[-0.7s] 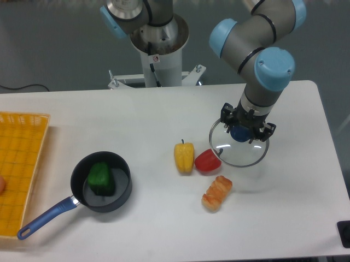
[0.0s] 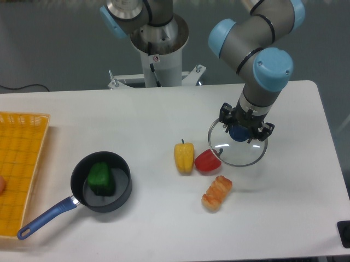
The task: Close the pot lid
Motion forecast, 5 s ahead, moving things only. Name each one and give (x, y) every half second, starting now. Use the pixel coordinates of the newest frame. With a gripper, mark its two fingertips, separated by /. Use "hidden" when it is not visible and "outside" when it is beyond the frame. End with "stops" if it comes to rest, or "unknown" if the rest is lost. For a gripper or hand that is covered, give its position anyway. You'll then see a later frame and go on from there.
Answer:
glass lid with blue knob: (237, 142) (220, 145) (202, 148) (179, 150) (159, 152) (143, 155) (129, 158) (116, 162) (104, 166) (99, 172) (98, 174)
gripper: (247, 140)/(229, 132) (238, 138)/(221, 129) (215, 143)/(197, 134) (188, 148)/(170, 140) (166, 150)/(149, 142) (151, 153)/(133, 145) (132, 161)/(115, 152) (116, 164)/(99, 155) (109, 164)/(93, 156) (104, 171)/(87, 164) (103, 174)/(87, 166)

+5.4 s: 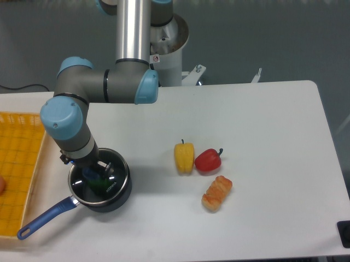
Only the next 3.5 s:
gripper: (103, 176)/(86, 168) (103, 176)/(87, 168) (104, 176)/(86, 168) (105, 176)/(85, 167) (107, 176)/(81, 163) (106, 173)/(80, 159) (122, 165)/(97, 149) (159, 146)/(135, 127)

